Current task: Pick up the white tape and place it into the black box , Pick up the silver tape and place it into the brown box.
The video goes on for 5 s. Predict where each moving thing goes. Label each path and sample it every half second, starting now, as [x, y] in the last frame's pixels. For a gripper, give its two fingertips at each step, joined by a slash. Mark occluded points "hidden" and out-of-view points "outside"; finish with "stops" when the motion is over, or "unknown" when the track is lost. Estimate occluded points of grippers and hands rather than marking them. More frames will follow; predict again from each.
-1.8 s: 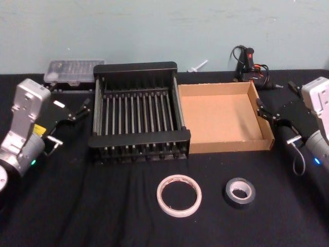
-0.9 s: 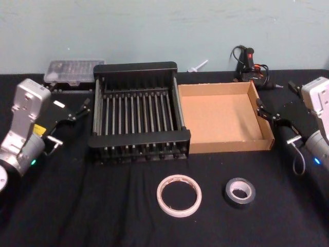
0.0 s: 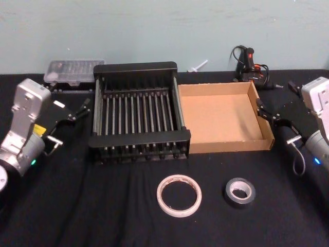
robot's right gripper: [261, 99]/[291, 85] [260, 99]/[290, 84] [262, 106]/[293, 91] [255, 123]/[285, 108] [243, 152]/[271, 137] [241, 170]/[268, 153] [240, 182]/[265, 165] [241, 186]/[266, 170] [240, 186]/[264, 170] [239, 187]/[263, 170] [242, 184]/[258, 173]

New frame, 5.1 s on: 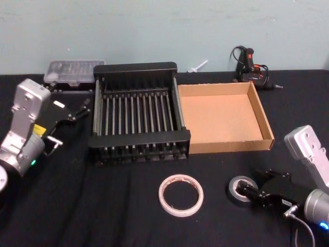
silver tape roll: [243, 191] [246, 189] [245, 186] [255, 162] [253, 134] [244, 117] [237, 111] [231, 113] [227, 122] stops
robot's right gripper: [244, 183]/[257, 174] [249, 181]/[254, 177] [251, 178]/[256, 175] [259, 154]/[265, 150] [258, 125]/[263, 121] [250, 107]/[256, 104] [238, 104]/[244, 101] [234, 106]/[239, 104] [229, 107]/[243, 101] [224, 110]/[248, 98] [224, 110]/[248, 98]

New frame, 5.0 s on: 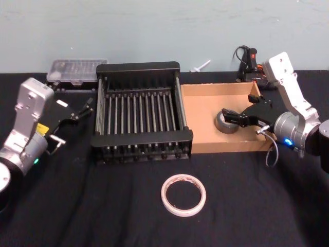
robot's right gripper: [224, 110]/[248, 98] [224, 110]/[249, 96] [227, 133]/[250, 115] [210, 170]/[230, 149] [192, 190]/[210, 168] [186, 192]/[204, 169] [183, 192]/[201, 169] stops

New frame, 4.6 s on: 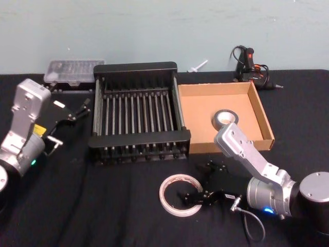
white tape roll: [181, 196] [182, 196] [183, 196] [184, 196] [186, 200] [186, 198] [188, 174] [190, 150] [188, 124] [169, 102] [149, 97]
robot's right gripper: [182, 191]/[200, 168] [183, 193]/[200, 170] [183, 192]/[200, 171] [187, 187]/[196, 176] [192, 183]/[194, 180] [192, 180]/[194, 178] [198, 164]/[200, 161] [204, 138]/[206, 135] [199, 105]/[201, 103] [180, 81]/[183, 79] [158, 79]/[161, 77]

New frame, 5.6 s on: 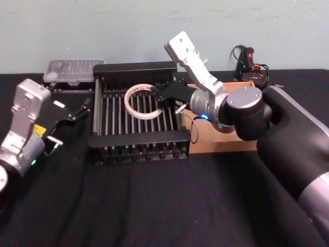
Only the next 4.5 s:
white tape roll: [144, 101] [147, 117] stops
robot's right gripper: [156, 88]/[158, 86] [152, 90]/[160, 83] [146, 94]/[165, 79] [148, 92]/[170, 75] [174, 81]/[198, 63] [216, 74]/[244, 58] [228, 80]/[257, 65] stops

